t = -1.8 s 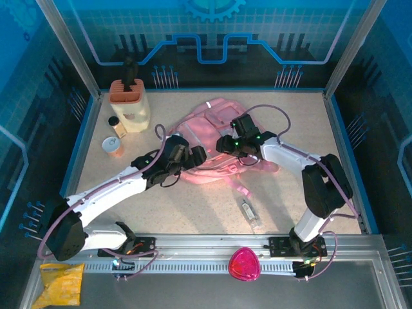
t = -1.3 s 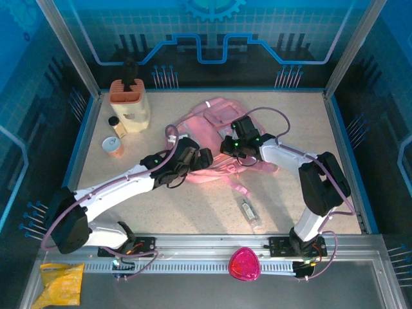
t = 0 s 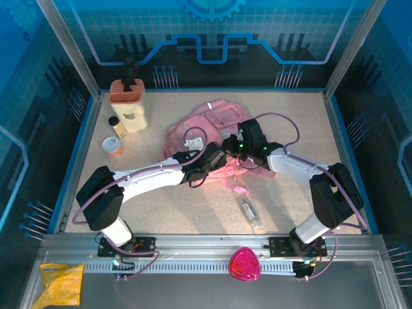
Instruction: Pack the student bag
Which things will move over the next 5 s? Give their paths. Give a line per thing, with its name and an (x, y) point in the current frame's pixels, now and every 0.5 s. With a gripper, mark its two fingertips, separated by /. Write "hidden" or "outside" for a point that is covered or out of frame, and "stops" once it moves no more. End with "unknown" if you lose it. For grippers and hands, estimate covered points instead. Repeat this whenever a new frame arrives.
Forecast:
robot's left gripper: (196, 165)/(218, 156) (196, 165)/(217, 155) (197, 165)/(218, 156) (197, 163)/(218, 155) (194, 163)/(209, 155) (188, 167)/(205, 159) (202, 159)/(214, 154) (203, 158)/(206, 157) (194, 157)/(195, 157) (200, 154)/(201, 154) (232, 155)/(232, 155)
robot's right gripper: (222, 147)/(222, 147) (222, 146)/(222, 147) (222, 146)/(222, 146) (221, 144)/(221, 144) (219, 144)/(219, 144) (218, 143)/(219, 143) (218, 142)/(218, 143) (218, 142)/(218, 142) (220, 142)/(221, 142) (226, 134)/(227, 134) (237, 124)/(246, 130)

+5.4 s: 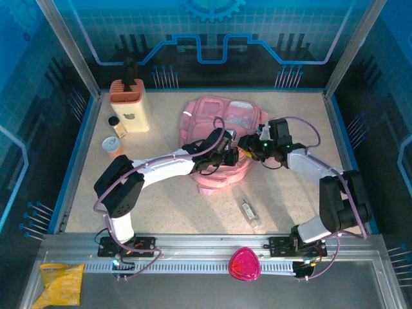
robot's left gripper: (237, 156)/(237, 156) (230, 158)/(230, 158) (198, 154)/(198, 154) (214, 160)/(214, 160) (214, 161)/(214, 161) (199, 154)/(199, 154) (188, 153)/(198, 155) (196, 176)/(208, 175) (191, 181)/(205, 177) stops
robot's right gripper: (237, 145)/(242, 150) (241, 146)/(241, 147) (249, 140)/(249, 141) (250, 125)/(259, 132) (235, 141)/(241, 147) (237, 144)/(237, 144) (234, 148)/(240, 153) (236, 186)/(256, 188) (244, 219)/(265, 219) (242, 220)/(257, 217) (243, 220)/(253, 218)

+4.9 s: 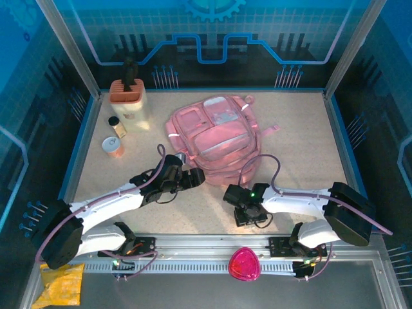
small clear plastic case: (250, 213) (251, 211) (258, 197) (261, 185) (255, 175) (247, 156) (241, 141) (233, 141) (229, 141) (227, 141) hidden
robot's left gripper: (189, 180)/(203, 176) (188, 180)/(203, 176) (200, 154)/(218, 160) (209, 146)/(225, 160) (212, 135)/(222, 144) (220, 136)/(221, 136) (226, 138)/(227, 138) stops
robot's right gripper: (242, 221)/(254, 218) (245, 218)/(254, 216) (254, 204)/(263, 204) (255, 189)/(264, 190) (252, 183)/(261, 184) (239, 159)/(247, 160) (236, 145)/(244, 148) (229, 141)/(239, 147) (227, 141)/(230, 144) (231, 145)/(233, 146) (224, 147)/(226, 148)

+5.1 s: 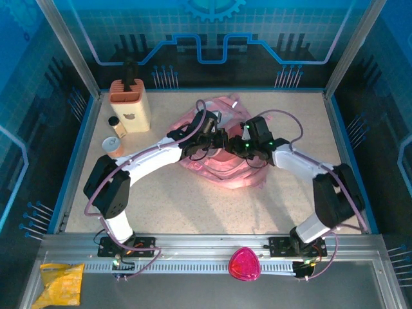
pink backpack: (221, 142) (221, 142) (221, 141) (225, 141) (231, 141) stops
robot's left gripper: (225, 139)/(226, 138) (207, 152)/(217, 149) (202, 157)/(208, 151) (207, 154)/(207, 154) (219, 159)/(219, 159) (219, 159)/(219, 159) (220, 158)/(220, 158) (221, 156)/(222, 156) stops
robot's right gripper: (226, 148)/(230, 149) (236, 159)/(250, 161) (229, 176)/(244, 174) (229, 175)/(245, 174) (232, 178)/(248, 176) (227, 177)/(241, 177) (224, 171)/(237, 173) (225, 167)/(241, 172) (232, 168)/(242, 170) (232, 167)/(237, 168) (233, 168)/(238, 168)

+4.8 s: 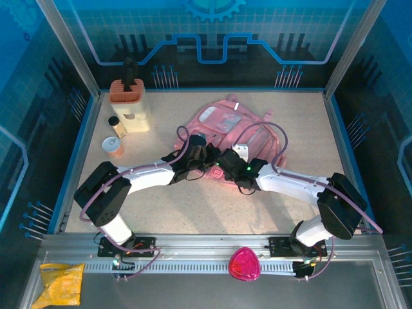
robot's left gripper: (222, 154)/(222, 154) (222, 154)/(222, 154) (220, 154)/(220, 154) (219, 150)/(219, 150) (209, 140)/(212, 139) (206, 160)/(214, 153) (212, 158)/(217, 152) (216, 153)/(217, 153) (214, 151)/(214, 150) (208, 142)/(208, 142) (198, 141)/(204, 136)
robot's right gripper: (233, 168)/(238, 168) (234, 168)/(235, 168) (245, 167)/(246, 167) (248, 166)/(248, 166) (225, 169)/(225, 169) (225, 171)/(225, 171) (225, 171)/(225, 171) (225, 171)/(226, 171) (241, 167)/(242, 166) (245, 166)/(246, 166) (231, 171)/(231, 171)

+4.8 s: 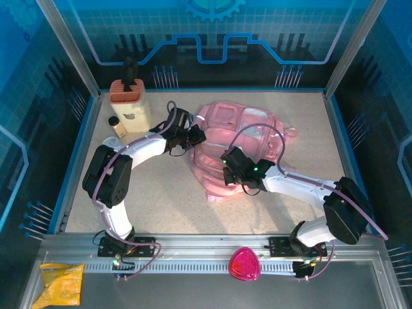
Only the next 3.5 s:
pink backpack: (235, 146) (235, 146) (235, 146) (233, 145) (230, 144) (229, 143) stops
robot's left gripper: (203, 139)/(204, 138) (202, 156)/(208, 148) (215, 158)/(217, 156) (207, 151)/(207, 151) (204, 147)/(204, 147) (197, 147)/(205, 142) (138, 146)/(160, 140) (128, 152)/(150, 150)
robot's right gripper: (231, 172)/(231, 172) (231, 172)/(231, 172) (231, 172)/(231, 172) (243, 168)/(243, 168) (250, 159)/(250, 159) (251, 150)/(261, 150) (281, 152)/(304, 157) (272, 150)/(293, 149)

